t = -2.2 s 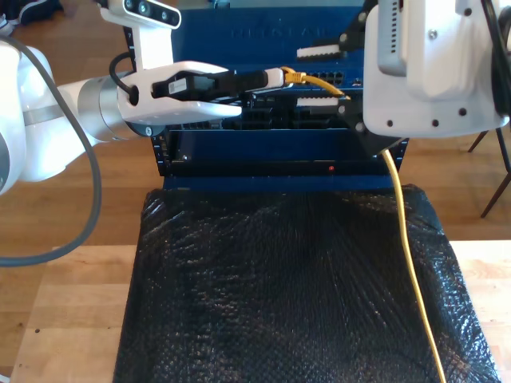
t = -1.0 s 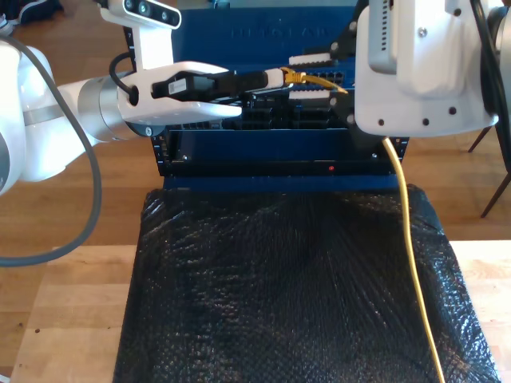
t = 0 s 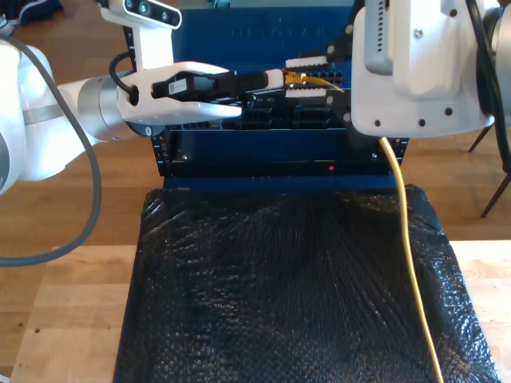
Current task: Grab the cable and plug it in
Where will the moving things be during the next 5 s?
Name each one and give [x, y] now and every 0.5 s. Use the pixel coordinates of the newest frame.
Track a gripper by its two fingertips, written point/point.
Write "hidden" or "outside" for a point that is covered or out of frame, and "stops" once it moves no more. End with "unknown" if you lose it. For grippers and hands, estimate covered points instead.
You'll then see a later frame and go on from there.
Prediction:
yellow ethernet cable: [402, 193] [400, 193] [402, 193] [405, 193] [407, 193] [407, 192] [401, 190] [402, 190] [424, 198] [437, 211] [446, 221]
robot's left gripper: [281, 88]/[276, 86] [280, 88]/[275, 86] [279, 90]/[274, 88] [279, 91]/[274, 89] [279, 90]/[274, 89] [281, 94]/[258, 87] [276, 91]/[237, 78] [230, 91]/[208, 80] [172, 155]/[169, 156] [109, 203]/[109, 225] [67, 261]/[50, 297]
robot's right gripper: [299, 93]/[298, 73] [297, 94]/[296, 74] [297, 93]/[296, 73] [297, 92]/[297, 73] [296, 92]/[296, 74] [296, 90]/[296, 78] [294, 92]/[294, 81] [300, 72]/[301, 62] [340, 76]/[342, 67] [352, 88]/[354, 80] [367, 101]/[369, 94]

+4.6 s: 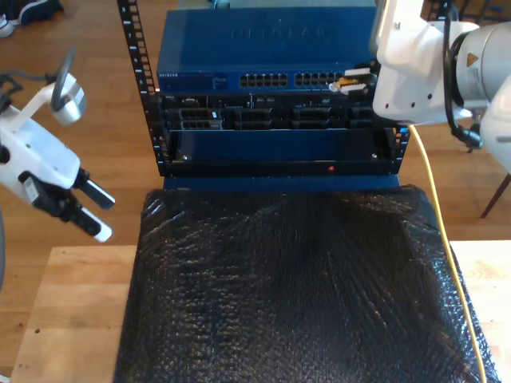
yellow ethernet cable: [438, 212] [447, 222] [452, 229] [456, 237] [452, 242] [452, 244] [452, 248] [453, 251] [461, 257] [459, 257] [449, 247]
robot's left gripper: [104, 206]/[102, 231] [57, 268]/[39, 306] outside outside outside outside outside outside outside outside outside
robot's right gripper: [355, 90]/[356, 82] [367, 103]/[369, 96] [370, 120]/[371, 113] [373, 135]/[374, 129] [376, 147]/[377, 140] [377, 151]/[379, 144] [378, 155]/[379, 149] [379, 163]/[380, 156] [388, 162]/[389, 155] [386, 159]/[387, 152] [374, 136]/[376, 130]

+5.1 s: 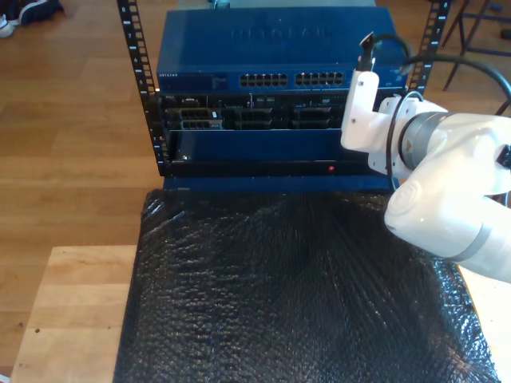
yellow ethernet cable: [446, 243] [451, 251] [450, 246] [448, 238] [449, 230] [449, 227] [448, 227] [445, 221] [434, 212] [431, 212] [429, 211]
robot's right gripper: [372, 137]/[374, 130] [384, 143]/[385, 137] [384, 136]/[385, 130] [376, 129]/[377, 123] [376, 109]/[377, 103] [365, 104]/[365, 98] [375, 103]/[376, 97] [378, 91]/[379, 85] [366, 85]/[367, 79] [366, 88]/[367, 83] [360, 92]/[361, 87]

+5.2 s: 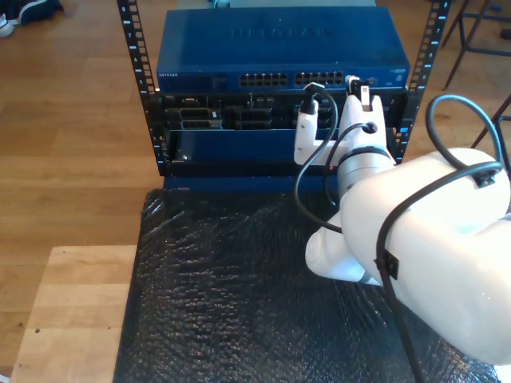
robot's right gripper: [356, 90]/[357, 85] [353, 91]/[354, 86] [351, 92]/[352, 88] [348, 89]/[349, 85] [348, 91]/[349, 87] [347, 89]/[348, 85] [346, 88]/[347, 84] [347, 89]/[348, 85] [345, 88]/[346, 84] [342, 88]/[343, 84] [342, 83]/[343, 79]

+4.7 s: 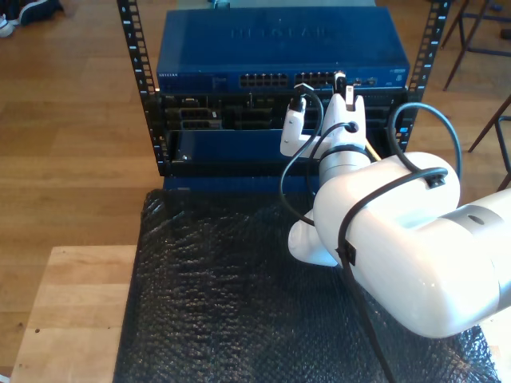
robot's right gripper: [342, 85]/[343, 81] [345, 83]/[346, 79] [346, 87]/[349, 76] [347, 107]/[350, 93] [361, 112]/[366, 94] [387, 112]/[394, 87] [438, 119]/[450, 78] [500, 137]/[508, 87] outside outside outside

